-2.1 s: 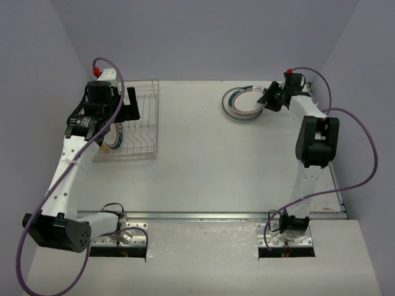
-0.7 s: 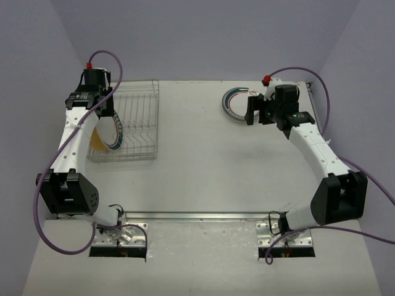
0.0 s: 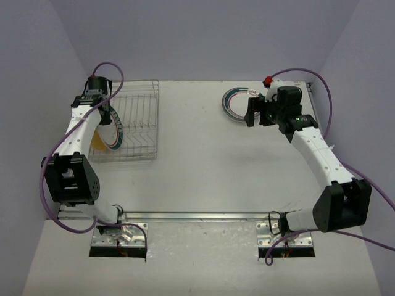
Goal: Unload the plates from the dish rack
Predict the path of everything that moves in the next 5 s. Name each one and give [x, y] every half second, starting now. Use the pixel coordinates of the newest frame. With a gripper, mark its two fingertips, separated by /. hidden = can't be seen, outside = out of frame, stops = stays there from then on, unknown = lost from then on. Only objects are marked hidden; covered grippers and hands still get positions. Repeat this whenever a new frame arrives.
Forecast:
white plate with green rim: [109, 127] [108, 112] [126, 98] [163, 108] [180, 121] [213, 112] [248, 100] [245, 101] stops
robot's left gripper: [97, 123]/[102, 123] [96, 115]/[96, 115] [108, 86]/[108, 86] [150, 102]/[150, 102] [156, 113]/[157, 113] [139, 104]/[158, 111] [137, 109]/[157, 116] [135, 110]/[155, 117] [99, 105]/[125, 105] [68, 111]/[90, 110] [77, 116]/[96, 117]
robot's right gripper: [245, 118]/[265, 115] [244, 118]/[263, 115] [232, 114]/[249, 110] [208, 120]/[218, 112] [199, 119]/[199, 119] [247, 100]/[247, 100] [263, 105]/[263, 105] [258, 97]/[270, 104] [259, 103]/[274, 111] [240, 115]/[258, 113] [243, 123]/[262, 121]

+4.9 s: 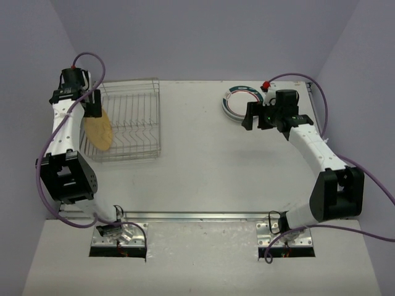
yellow plate: [98, 128] [99, 128] [101, 127] [101, 125] [98, 117] [109, 107] [140, 108] [158, 126] [173, 123] [192, 113] [234, 93]
robot's left gripper: [74, 116]/[93, 116] [87, 119]/[102, 119] [96, 122]/[104, 121] [94, 126]/[98, 126] [88, 120]/[91, 120] [86, 94]/[89, 95] [125, 98]/[127, 99] [151, 125]/[152, 126] [156, 134]/[157, 135] [144, 126]/[159, 133] [114, 104]/[138, 108]
robot's right gripper: [243, 123]/[262, 121] [243, 124]/[262, 122] [243, 125]/[261, 123] [242, 125]/[260, 124] [241, 125]/[259, 124] [241, 125]/[258, 124] [231, 119]/[244, 115] [198, 123]/[209, 114] [184, 123]/[190, 118] [199, 117]/[199, 117] [258, 96]/[258, 96]

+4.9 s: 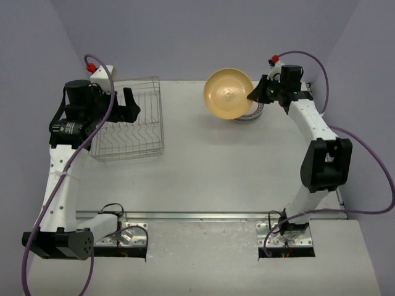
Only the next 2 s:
yellow plate: [229, 94] [244, 93] [244, 99] stops
robot's left gripper: [117, 105]/[140, 109] [112, 109]/[136, 112] [112, 114]/[136, 116] [111, 112]/[135, 115] [115, 126]/[137, 131]
robot's right gripper: [248, 96]/[248, 96] [261, 98]/[261, 98] [255, 96]/[268, 105] [262, 89]/[279, 94] [268, 143]/[289, 141]

